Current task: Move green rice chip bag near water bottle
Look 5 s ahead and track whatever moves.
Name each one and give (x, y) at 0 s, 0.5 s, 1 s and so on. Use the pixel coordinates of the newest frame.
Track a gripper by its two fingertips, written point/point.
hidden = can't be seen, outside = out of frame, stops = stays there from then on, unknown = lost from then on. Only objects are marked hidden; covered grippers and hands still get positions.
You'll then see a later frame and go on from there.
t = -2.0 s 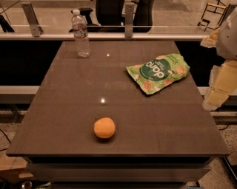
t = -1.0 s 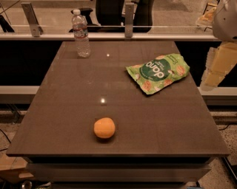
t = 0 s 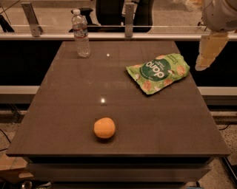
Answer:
robot gripper with yellow fingers: (200, 68)/(186, 4) (199, 65)/(182, 4) (197, 61)/(178, 4) (196, 60)/(174, 8) (194, 64)/(171, 17) (185, 73)/(164, 29) (175, 82)/(156, 42) (169, 87)/(152, 50) (165, 91)/(149, 59) (164, 89)/(150, 62) (163, 87)/(151, 65)

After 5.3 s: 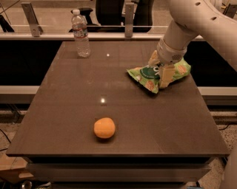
green rice chip bag: (160, 74) (162, 71) (166, 64) (172, 49) (172, 38) (167, 29) (159, 25) (150, 25) (142, 25) (136, 27) (130, 32)
robot gripper with yellow fingers: (162, 86)/(151, 66) (162, 83)/(153, 65) (164, 73)/(156, 59) (170, 59)/(161, 44) (169, 48)/(161, 32) (165, 40)/(155, 23) (158, 36)/(148, 20) (151, 35)/(141, 19) (146, 34)/(134, 18) (140, 36)/(128, 21) (135, 40)/(123, 26)

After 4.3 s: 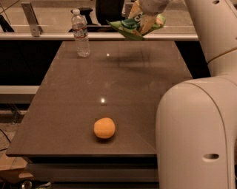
green rice chip bag: (138, 26) (132, 30) (126, 35) (122, 39) (121, 43) (120, 47) (119, 49) (118, 51) (118, 53) stops
robot gripper with yellow fingers: (142, 34)/(130, 19) (137, 38)/(124, 24) (132, 42)/(120, 29) (129, 46)/(117, 32) (128, 50)/(116, 37) (127, 53)/(115, 40) (126, 55)/(114, 41) (124, 56)/(112, 43) (128, 60)/(109, 37) (132, 65)/(108, 28) (135, 65)/(111, 25)

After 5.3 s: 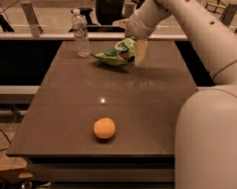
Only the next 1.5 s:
robot gripper with yellow fingers: (137, 65)/(113, 24) (141, 68)/(118, 24) (146, 71)/(125, 24) (153, 75)/(136, 22)

